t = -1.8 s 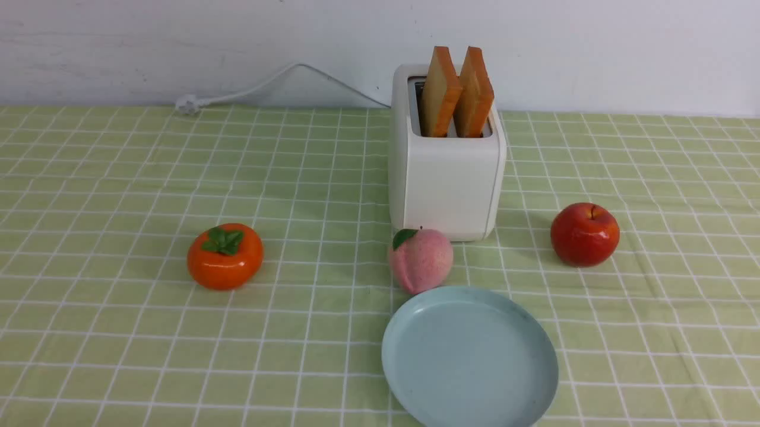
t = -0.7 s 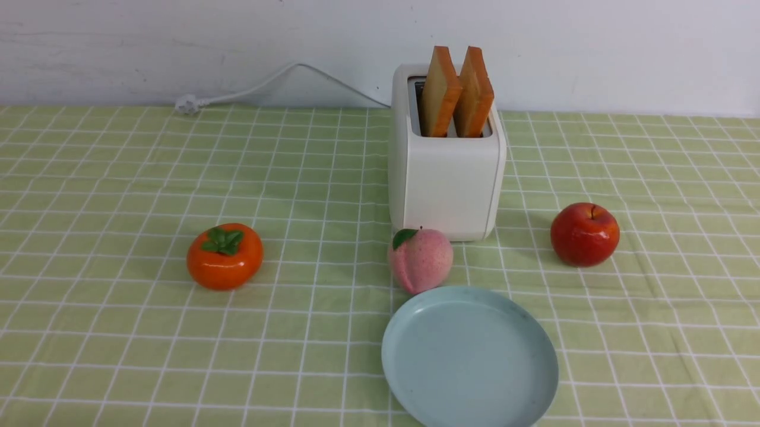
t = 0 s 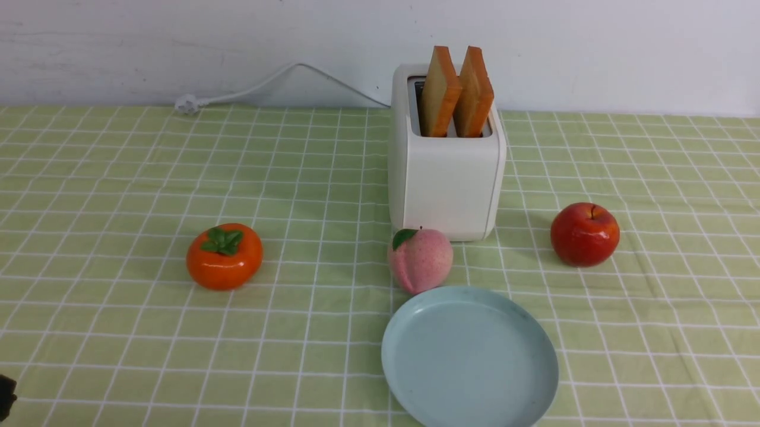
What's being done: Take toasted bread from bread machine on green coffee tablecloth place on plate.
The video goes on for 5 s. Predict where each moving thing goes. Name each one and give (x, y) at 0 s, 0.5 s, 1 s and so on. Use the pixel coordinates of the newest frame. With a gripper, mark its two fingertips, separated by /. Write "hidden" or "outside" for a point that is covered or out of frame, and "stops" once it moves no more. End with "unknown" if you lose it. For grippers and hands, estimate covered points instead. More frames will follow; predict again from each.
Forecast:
toast slice: (441, 97) (441, 97) (441, 97) (441, 97) (441, 97) (413, 90) (447, 175) (480, 259) (499, 323) (492, 355) (472, 365)
robot's left gripper: outside outside (231, 126)/(231, 126) (409, 119)/(439, 123) (436, 99)/(472, 107) (418, 88)/(443, 91) (427, 29)/(438, 29) (459, 93)/(471, 95) (511, 289)/(521, 289) (466, 324)/(492, 324) (400, 310)/(451, 316)

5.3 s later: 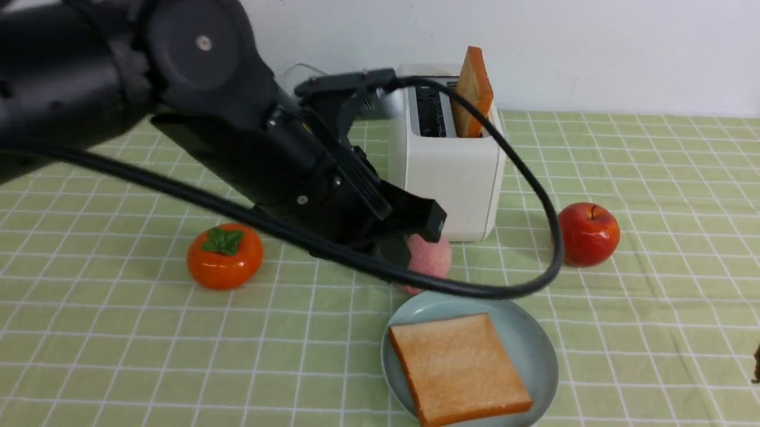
toast slice: (474, 97) (474, 97) (474, 97) (472, 97) (469, 95) (494, 58) (502, 270) (446, 346) (467, 362) stops
robot's left gripper: (396, 266)/(407, 268) (238, 305)/(238, 305) (163, 351)/(163, 351) (161, 345)/(161, 345) (161, 347)/(161, 347) (162, 351)/(163, 351) (165, 361)/(166, 362) (165, 362)/(166, 362) (165, 361)/(166, 362) (141, 371)/(143, 372) (134, 412)/(136, 414)
robot's right gripper: outside (652, 206)/(659, 205) (480, 69)/(507, 66) (454, 90)/(490, 81) (462, 85)/(472, 84) outside (481, 252)/(490, 253) (445, 305)/(456, 308) (516, 248)/(554, 255) outside outside

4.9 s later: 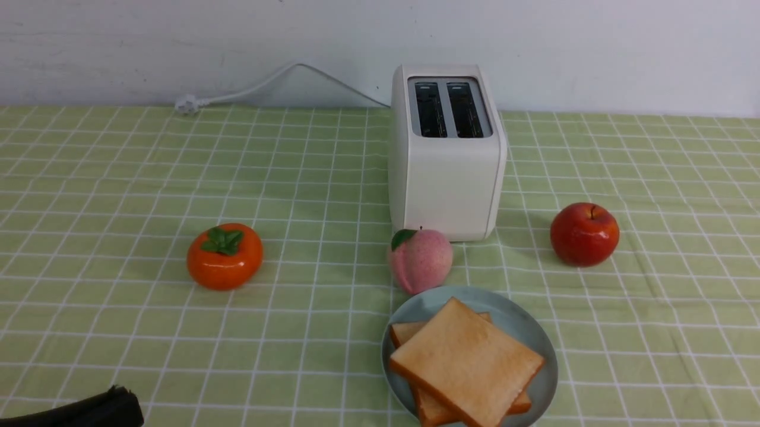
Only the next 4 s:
robot's left gripper: (131, 403)/(133, 404) (135, 420)/(139, 423) (135, 420)/(139, 424) (135, 422)/outside (134, 421)/outside (132, 419)/outside (8, 416)/(8, 416) outside outside

